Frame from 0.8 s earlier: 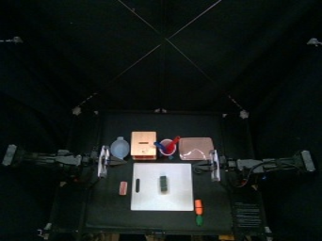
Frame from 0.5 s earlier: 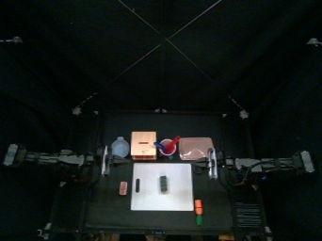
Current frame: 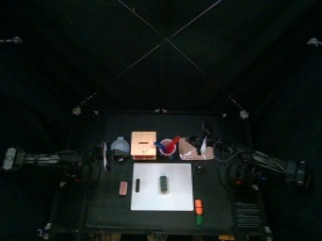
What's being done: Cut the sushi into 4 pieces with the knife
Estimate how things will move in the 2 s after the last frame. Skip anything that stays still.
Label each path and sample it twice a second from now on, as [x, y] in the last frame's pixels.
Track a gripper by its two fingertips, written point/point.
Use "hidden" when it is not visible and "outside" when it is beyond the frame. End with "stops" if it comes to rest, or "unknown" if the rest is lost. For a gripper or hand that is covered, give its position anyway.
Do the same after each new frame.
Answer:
robot's left gripper: [126, 154]/[126, 154] [126, 151]/[126, 151] [125, 151]/[125, 151] [125, 151]/[125, 162] [127, 153]/[127, 165]
robot's right gripper: [188, 141]/[188, 140] [181, 136]/[186, 129] [176, 137]/[180, 131] [173, 139]/[177, 133] [172, 143]/[176, 137]

